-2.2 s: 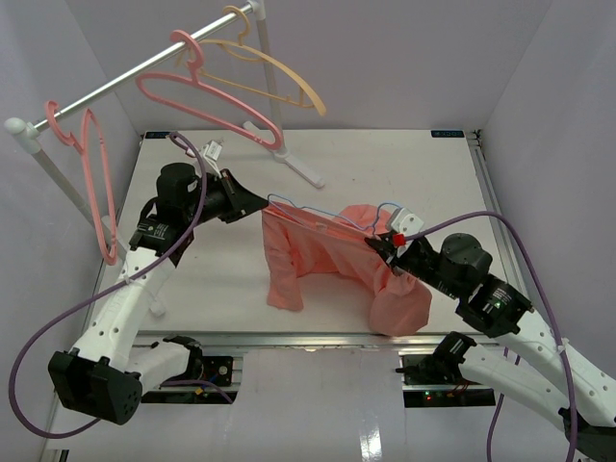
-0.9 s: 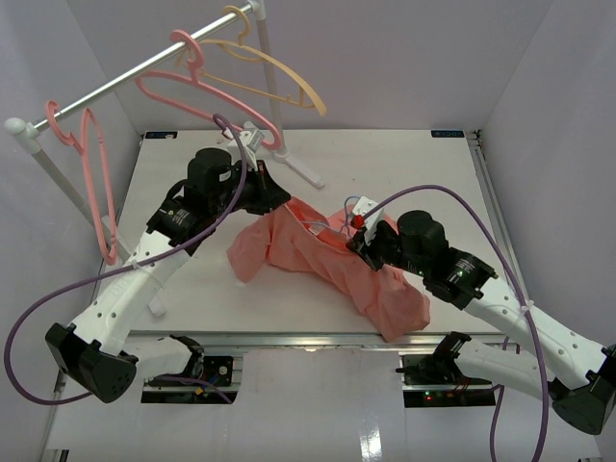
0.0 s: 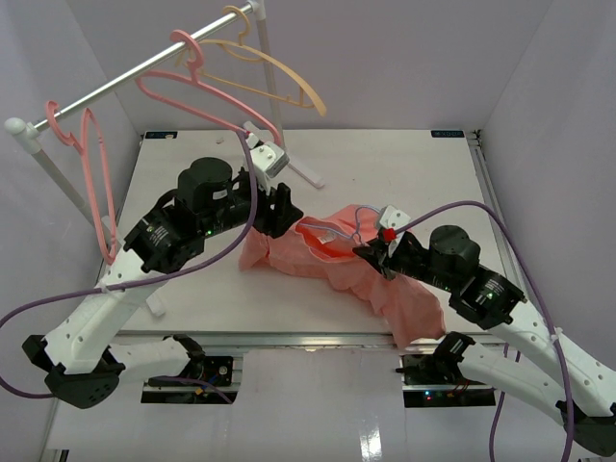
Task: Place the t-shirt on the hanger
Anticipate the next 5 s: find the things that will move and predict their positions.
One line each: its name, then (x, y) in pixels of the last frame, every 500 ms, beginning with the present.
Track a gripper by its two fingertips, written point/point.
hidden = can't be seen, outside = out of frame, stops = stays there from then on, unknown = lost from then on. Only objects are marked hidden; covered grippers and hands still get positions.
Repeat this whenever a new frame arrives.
pink t-shirt: (352, 268) (356, 268) (360, 269) (354, 269) (354, 269) (352, 269) (351, 271) (344, 274) (332, 275) (321, 276) (323, 273)
blue wire hanger: (345, 241) (351, 249) (357, 258) (350, 257) (350, 258) (349, 259) (344, 261) (342, 258) (342, 249) (341, 240) (340, 236)
robot's left gripper: (285, 197)/(303, 213) (266, 211)/(277, 232) (287, 243)/(290, 259) (291, 240)/(293, 262) (278, 233)/(282, 260) (290, 243)/(290, 253) (299, 258)/(299, 262) (307, 263)/(307, 265) (304, 253)/(304, 255) (293, 246)/(293, 248) (291, 247)/(291, 249)
robot's right gripper: (354, 247)/(354, 246) (361, 253)/(362, 252) (363, 263)/(363, 262) (356, 262)/(357, 261) (358, 263)/(358, 263) (357, 267)/(357, 266) (349, 267)/(349, 266) (344, 265)/(344, 264) (348, 267)/(352, 254) (355, 260)/(363, 245) (367, 248)/(379, 216)

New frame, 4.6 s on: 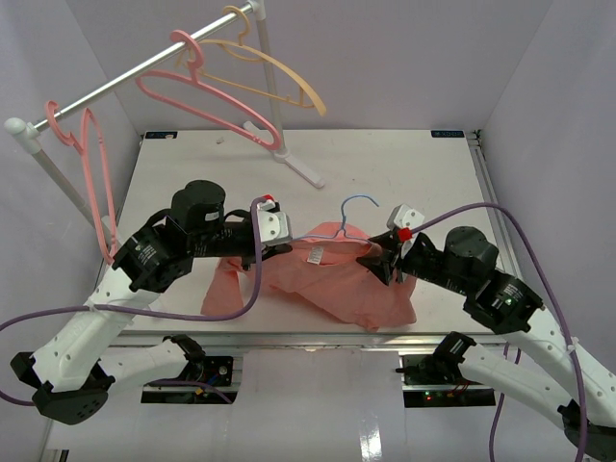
pink t-shirt: (321, 275) (324, 273) (326, 270) (323, 270) (319, 270) (306, 284) (290, 283) (246, 256) (207, 235) (191, 222) (192, 216)
blue wire hanger: (340, 240) (340, 235) (340, 230) (337, 226) (334, 221) (308, 235) (262, 239) (200, 218) (170, 177) (164, 133) (162, 113)
robot's left gripper: (292, 245)/(293, 247) (292, 247)/(293, 249) (293, 236)/(294, 238) (282, 219)/(282, 221) (286, 233)/(287, 235) (271, 254)/(272, 256) (237, 271)/(239, 271) (196, 253)/(198, 252) (187, 204)/(189, 203) (177, 161)/(179, 161) (168, 142)/(170, 141)
robot's right gripper: (357, 257)/(366, 240) (356, 249)/(366, 219) (343, 251)/(350, 225) (356, 236)/(371, 210) (343, 239)/(353, 207) (355, 246)/(370, 210) (386, 234)/(414, 199) (389, 235)/(418, 200) (387, 233)/(417, 200) (378, 232)/(407, 199) (378, 232)/(406, 199)

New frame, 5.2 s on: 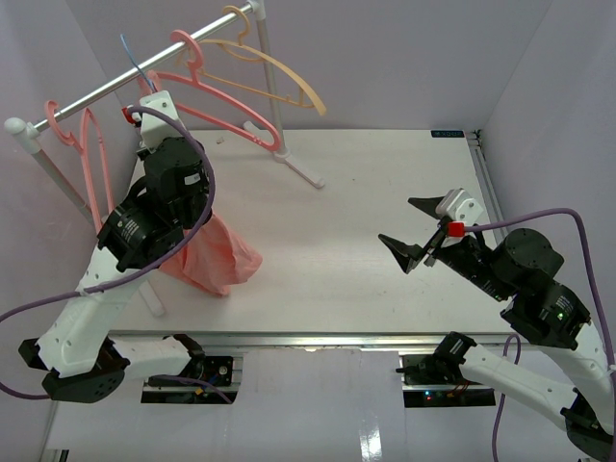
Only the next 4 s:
pink t-shirt: (192, 215) (187, 217) (185, 208) (183, 210) stops
blue wire hanger: (162, 112) (151, 124) (146, 115) (146, 126) (146, 135) stops
robot's left gripper: (176, 146)/(179, 145) (166, 160)/(168, 159) (158, 139)/(160, 138) (159, 152)/(161, 151) (154, 163)/(176, 153) (177, 139)/(211, 134) (270, 200)/(293, 211) (255, 223)/(283, 230) (259, 234)/(286, 241)
robot's right gripper: (378, 232)/(406, 199) (379, 235)/(407, 202) (379, 236)/(406, 202) (376, 237)/(403, 203) (375, 237)/(402, 204) (370, 236)/(396, 204) (358, 235)/(389, 221) (381, 229)/(415, 228) (381, 230)/(415, 228)

